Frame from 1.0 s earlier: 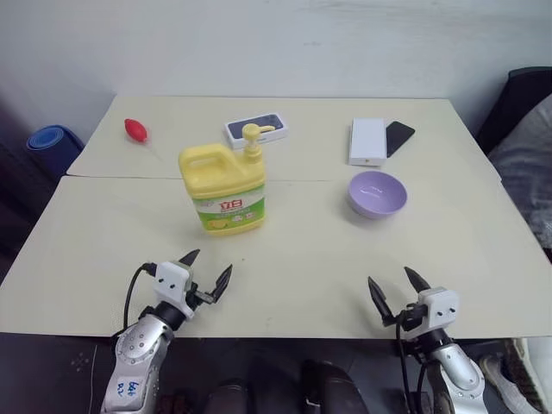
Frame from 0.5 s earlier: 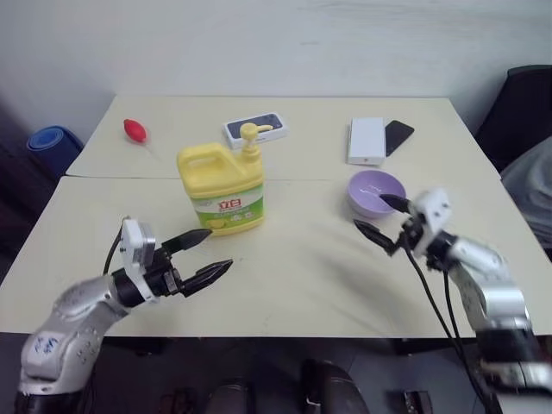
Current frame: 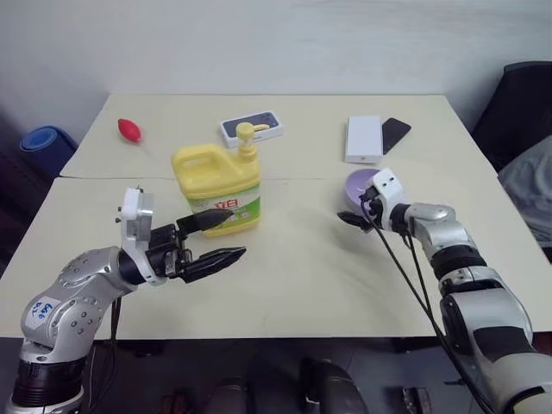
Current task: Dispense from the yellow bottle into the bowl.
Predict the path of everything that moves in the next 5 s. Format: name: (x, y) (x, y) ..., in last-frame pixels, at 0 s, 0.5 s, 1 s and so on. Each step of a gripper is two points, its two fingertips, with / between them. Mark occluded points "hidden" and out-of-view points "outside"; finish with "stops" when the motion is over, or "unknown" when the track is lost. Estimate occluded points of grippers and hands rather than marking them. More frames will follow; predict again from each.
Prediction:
purple bowl: (376, 194) (352, 188) (303, 180) (289, 154) (283, 148) (278, 146) (277, 146) (285, 153) (294, 159) (339, 184) (377, 206)
left gripper: (234, 212)/(247, 248) (216, 193)/(228, 223) (220, 85)/(224, 95) (233, 94)/(235, 98) (244, 107)/(246, 111) (249, 108)/(251, 112) (249, 106)/(250, 110) (241, 102)/(242, 106) (233, 97)/(234, 102) (201, 138)/(208, 152) (177, 244)/(192, 273)
right gripper: (336, 214)/(360, 195) (328, 202)/(337, 194) (296, 205)/(302, 196) (289, 186)/(293, 177) (286, 181)/(289, 172) (282, 178)/(285, 169) (282, 177)/(284, 168) (289, 182)/(292, 173) (296, 188)/(300, 178) (334, 203)/(343, 184) (365, 214)/(382, 179)

